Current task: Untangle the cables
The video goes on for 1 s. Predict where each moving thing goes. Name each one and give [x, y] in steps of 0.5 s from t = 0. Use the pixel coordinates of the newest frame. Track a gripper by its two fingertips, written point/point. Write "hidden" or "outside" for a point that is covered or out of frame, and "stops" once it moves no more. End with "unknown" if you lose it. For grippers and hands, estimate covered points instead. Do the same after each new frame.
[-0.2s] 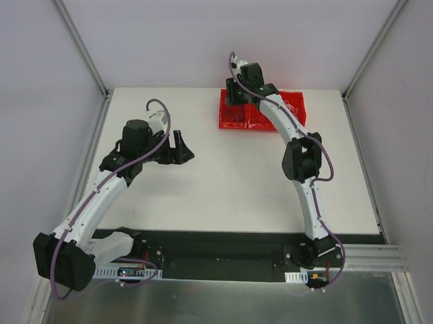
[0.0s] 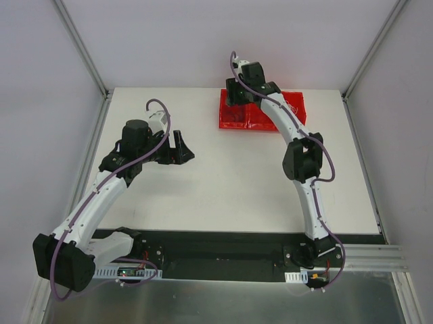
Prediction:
robot's right gripper: [227, 103]/[238, 101] [255, 130]/[275, 127] [285, 165]/[309, 167]

